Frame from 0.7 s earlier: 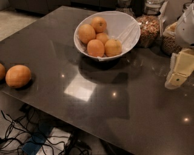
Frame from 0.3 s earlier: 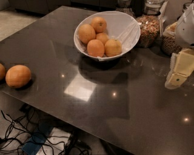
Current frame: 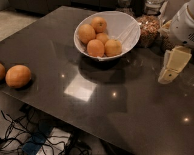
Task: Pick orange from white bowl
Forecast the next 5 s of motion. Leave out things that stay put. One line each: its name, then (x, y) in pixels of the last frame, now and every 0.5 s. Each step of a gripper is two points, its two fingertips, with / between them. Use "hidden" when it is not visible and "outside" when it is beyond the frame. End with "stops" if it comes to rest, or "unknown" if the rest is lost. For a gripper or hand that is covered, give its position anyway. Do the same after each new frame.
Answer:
robot gripper: (163, 82)/(159, 31) (146, 69)/(144, 25) (137, 63)/(137, 21) (131, 61)/(133, 19) (122, 58)/(128, 18) (117, 53)/(126, 20) (114, 50)/(124, 21) (112, 48)/(122, 23) (112, 49)/(121, 27) (111, 52)/(120, 32) (110, 55)/(118, 35)

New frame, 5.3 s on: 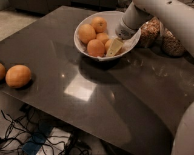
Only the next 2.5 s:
yellowish orange: (113, 48) (113, 47) (113, 47) (114, 45) (116, 35) (118, 27)
robot gripper: (109, 56)/(117, 37) (109, 56)/(117, 38) (109, 55)/(116, 39) (110, 53)/(116, 37) (113, 44)/(118, 27) (115, 36)/(119, 20)

